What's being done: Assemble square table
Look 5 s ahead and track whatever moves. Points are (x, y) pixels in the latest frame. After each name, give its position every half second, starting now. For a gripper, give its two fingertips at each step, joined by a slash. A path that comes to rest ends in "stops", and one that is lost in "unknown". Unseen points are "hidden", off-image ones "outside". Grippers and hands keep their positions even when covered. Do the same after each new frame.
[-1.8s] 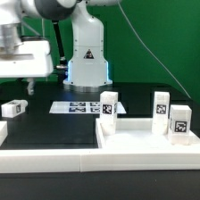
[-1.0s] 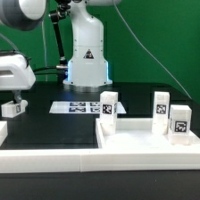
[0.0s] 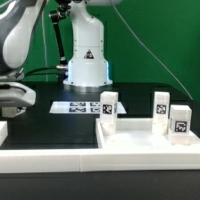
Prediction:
white table leg: (14, 108) (14, 108) (15, 108) (22, 101) (30, 94) (40, 90) (46, 93) (55, 97) (58, 99) (74, 95) (84, 93)
gripper: outside/(21, 107) (1, 110)/(22, 111) (7, 110)/(17, 111) (19, 97)/(30, 98) (23, 94)/(35, 94) (29, 91)/(41, 92) (34, 92)/(46, 93) (44, 93)/(57, 94) (49, 90)/(63, 92) (71, 85)/(87, 87) (75, 84)/(90, 86)

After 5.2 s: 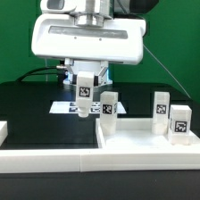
white table leg: (85, 93) (100, 96) (102, 97) (109, 100) (110, 102) (112, 106) (114, 108) (110, 111) (111, 113) (119, 114) (120, 115)
gripper: (78, 84)/(93, 85) (93, 85)/(109, 87) (92, 85)/(108, 87) (100, 88)/(117, 89) (101, 89)/(119, 91) (107, 98)/(124, 98) (110, 97)/(128, 97) (103, 100)/(121, 100) (101, 105)/(119, 105) (115, 104)/(132, 104) (110, 104)/(128, 104)

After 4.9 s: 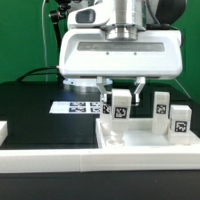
white table leg: (120, 114) (118, 117) (117, 121) (118, 123) (118, 124) (118, 124) (118, 124) (118, 124) (118, 124) (118, 124) (115, 124)
gripper: (112, 104)/(130, 104) (108, 105)/(125, 105) (109, 112)/(126, 112) (110, 115)/(127, 116) (108, 115)/(129, 116) (100, 115)/(138, 116) (95, 100)/(134, 101) (98, 103)/(137, 103) (102, 110)/(140, 107) (96, 113)/(134, 110) (99, 114)/(127, 111)

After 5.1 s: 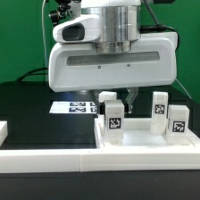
gripper: (105, 113)/(122, 112) (105, 113)/(122, 113) (108, 112)/(123, 115) (114, 111)/(123, 116) (118, 111)/(123, 116) (114, 109)/(127, 119) (108, 111)/(135, 119) (102, 111)/(139, 116) (101, 114)/(140, 114) (103, 115)/(134, 113) (109, 114)/(126, 113)

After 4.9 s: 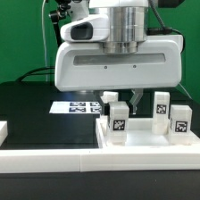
gripper: (109, 114)/(126, 113) (108, 114)/(125, 114) (109, 112)/(122, 115) (111, 112)/(118, 116) (114, 111)/(117, 116) (108, 110)/(124, 119) (103, 111)/(132, 118) (99, 113)/(134, 117) (97, 114)/(136, 115) (100, 115)/(131, 114) (107, 114)/(124, 114)

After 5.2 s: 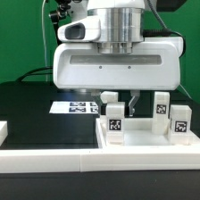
gripper: (107, 114)/(124, 114) (108, 114)/(122, 116) (109, 113)/(117, 116) (112, 113)/(115, 117) (116, 113)/(115, 117) (117, 113)/(116, 119) (110, 111)/(127, 118) (104, 113)/(131, 118) (99, 114)/(134, 117) (100, 114)/(131, 115) (107, 115)/(124, 116)

